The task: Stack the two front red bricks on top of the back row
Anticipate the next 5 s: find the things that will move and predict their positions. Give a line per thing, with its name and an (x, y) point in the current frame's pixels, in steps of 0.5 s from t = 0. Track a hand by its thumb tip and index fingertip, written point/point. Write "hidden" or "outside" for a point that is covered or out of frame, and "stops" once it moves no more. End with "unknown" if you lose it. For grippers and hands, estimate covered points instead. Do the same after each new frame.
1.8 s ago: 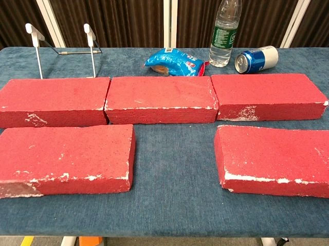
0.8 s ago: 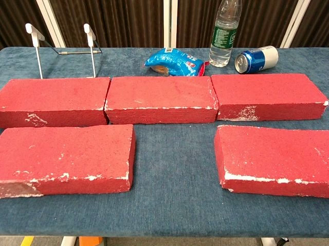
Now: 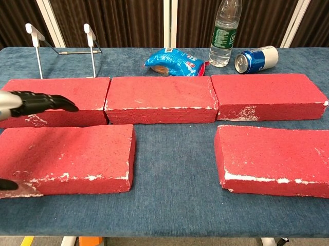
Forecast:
red brick with grey patch: (58, 160) (58, 160) (57, 159) (56, 158) (55, 159) (55, 133) (60, 90) (75, 64) (82, 68) (79, 79) (81, 84)
left robot hand: (17, 187)/(79, 110) (44, 186)/(98, 116) (64, 186)/(112, 122) (58, 188)/(106, 123) (57, 190)/(104, 124) (51, 165)/(100, 94) (60, 119)/(108, 53) (79, 85)/(119, 34) (85, 85)/(121, 42) (83, 95)/(118, 54) (84, 100)/(119, 59)

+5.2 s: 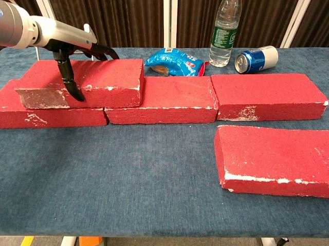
left robot hand: (84, 100)/(119, 59) (85, 102)/(121, 60) (86, 103)/(122, 60) (86, 101)/(122, 60) (99, 100)/(132, 58) (112, 103)/(144, 60) (116, 101)/(147, 57) (105, 92)/(137, 44) (76, 71)/(111, 10) outside outside

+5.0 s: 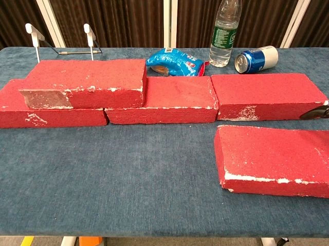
red brick with white chipped edge: (289, 161) (288, 160) (287, 159) (286, 158) (286, 157) (287, 154) (292, 100) (270, 63) (239, 71) (215, 76) (211, 76)
right robot hand: (328, 184)/(300, 117) (327, 185)/(278, 118) (305, 187)/(260, 121) (304, 187)/(261, 123) (304, 187)/(261, 123) (305, 183)/(264, 119) (313, 128)/(268, 64) (287, 82)/(244, 33) (251, 88)/(216, 46) (228, 91)/(193, 50) (222, 91)/(190, 51)

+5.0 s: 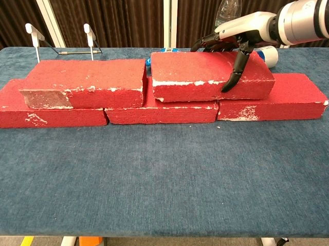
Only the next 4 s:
red brick with white chipped edge: (211, 76) (206, 78) (204, 80) (203, 81) (201, 82) stops
right robot hand: (222, 91)/(190, 51) (215, 93)/(187, 54) (213, 95)/(184, 56) (211, 96)/(183, 57) (210, 97)/(182, 58) (207, 98)/(180, 59) (211, 93)/(183, 52) (228, 84)/(192, 36) outside

